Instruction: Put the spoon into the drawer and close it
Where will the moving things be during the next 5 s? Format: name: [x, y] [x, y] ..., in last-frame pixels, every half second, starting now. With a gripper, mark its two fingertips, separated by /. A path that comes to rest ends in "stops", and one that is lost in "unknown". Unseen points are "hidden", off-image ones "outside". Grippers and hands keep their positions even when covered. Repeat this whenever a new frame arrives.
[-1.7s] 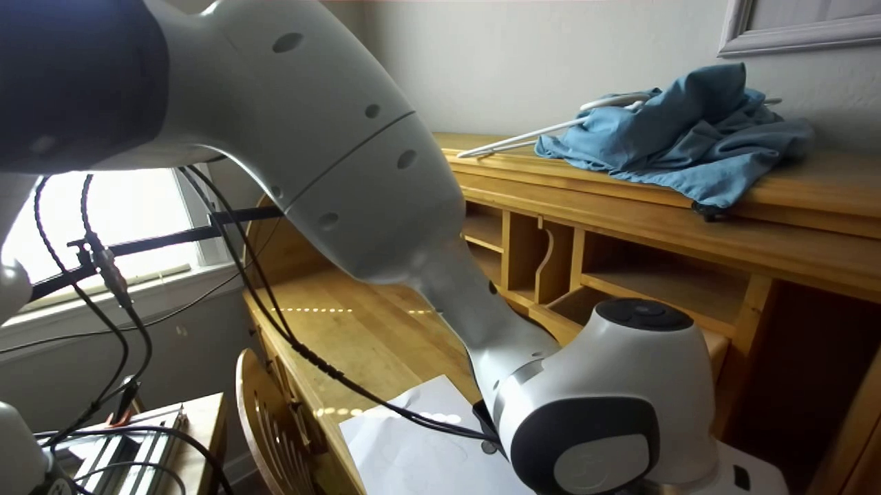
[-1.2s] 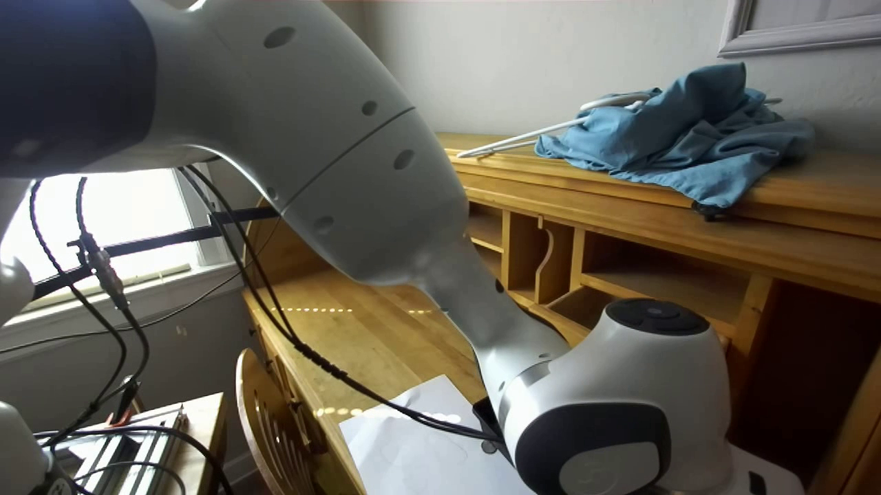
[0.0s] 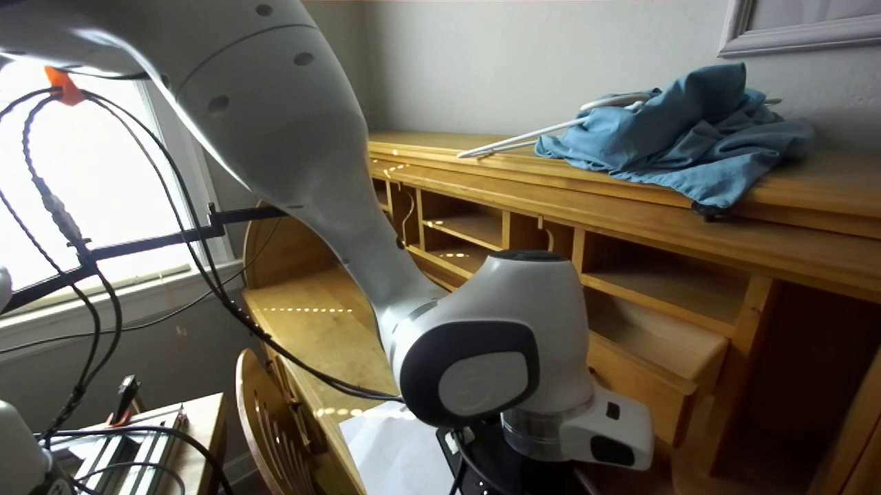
metal spoon: hidden hidden [626, 488] [622, 433] [598, 365] [574, 317] [565, 303] [574, 281] [607, 280] [641, 279] [658, 285]
gripper: outside outside outside [620, 463]/[616, 458] [592, 357]/[589, 354] [579, 337]/[576, 335] [549, 317]/[547, 313] [566, 291]/[565, 287] [584, 286]/[584, 282] [619, 296]/[619, 292] [651, 302]/[651, 297]

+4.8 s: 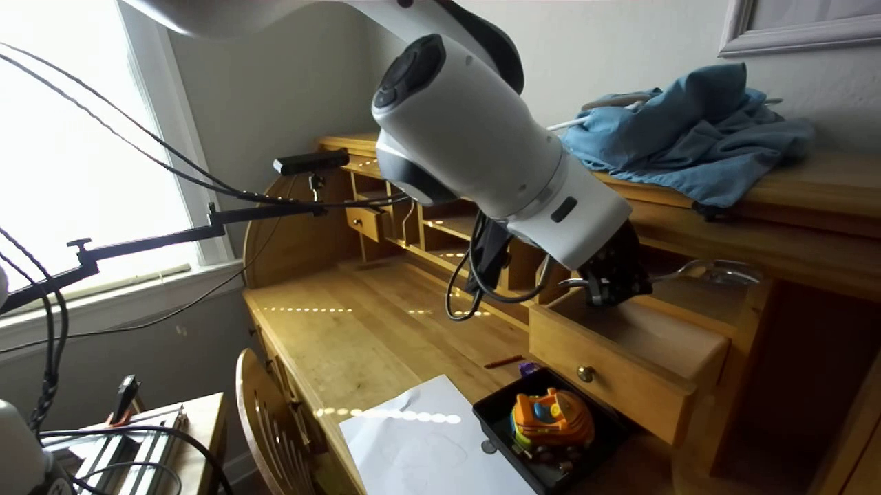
metal spoon: [661, 278] [654, 296] [647, 315] [644, 322] [632, 338] [624, 353] stops
gripper: [643, 292]/[643, 287] [656, 324]/[656, 320] [633, 326]/[633, 322] [630, 330]/[630, 321] [622, 336]/[624, 293] [604, 344]/[602, 285] [589, 364]/[585, 314] [543, 406]/[528, 347] [516, 466]/[492, 404] [569, 470]/[520, 415] [571, 389]/[525, 350]

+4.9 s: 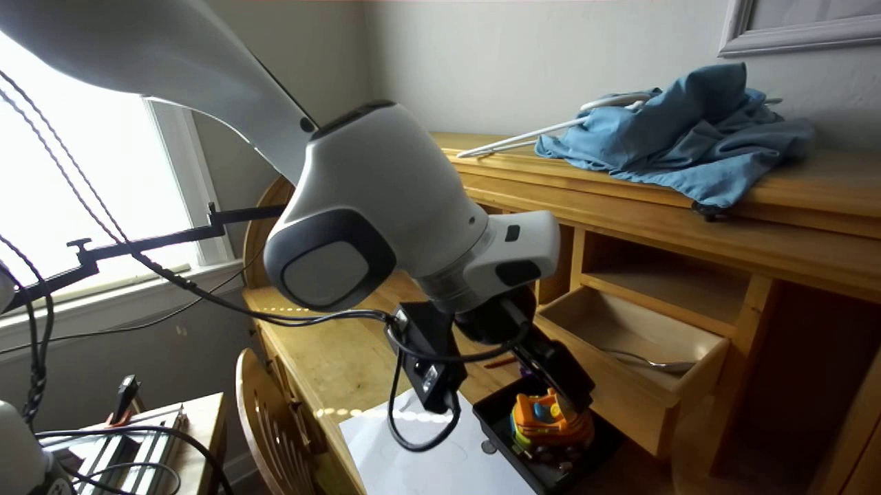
metal spoon: [622, 356] [622, 356] [622, 356] [622, 356] [622, 356] [632, 352] [638, 348] [638, 348] [638, 348] [641, 346] [648, 342]
wooden drawer with metal knob: [617, 362] [617, 362] [617, 362] [617, 362] [617, 362] [625, 360] [631, 358] [631, 357] [630, 357] [631, 356] [635, 353]
gripper: [582, 407]/[532, 366] [555, 391]/[514, 349] [552, 405]/[530, 379] [553, 396]/[553, 396] [582, 398]/[581, 397] [605, 391]/[604, 391] [613, 385]/[613, 385] [605, 388]/[605, 388] [599, 395]/[599, 395] [584, 391]/[583, 391] [586, 362]/[586, 362]

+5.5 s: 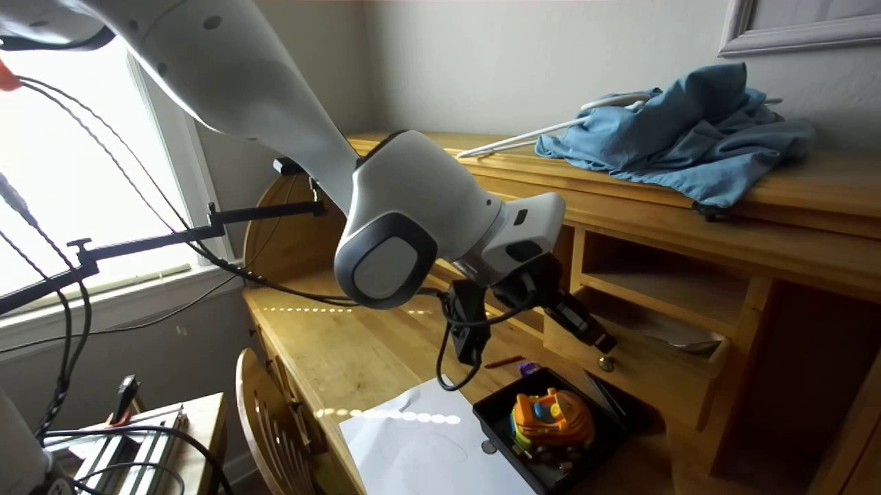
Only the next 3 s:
gripper: [607, 344]/[607, 344] [637, 329]/[636, 328] [635, 330]/[635, 330] [596, 363]/[595, 362] [526, 378]/[526, 377] [442, 380]/[442, 379] [403, 399]/[403, 399]

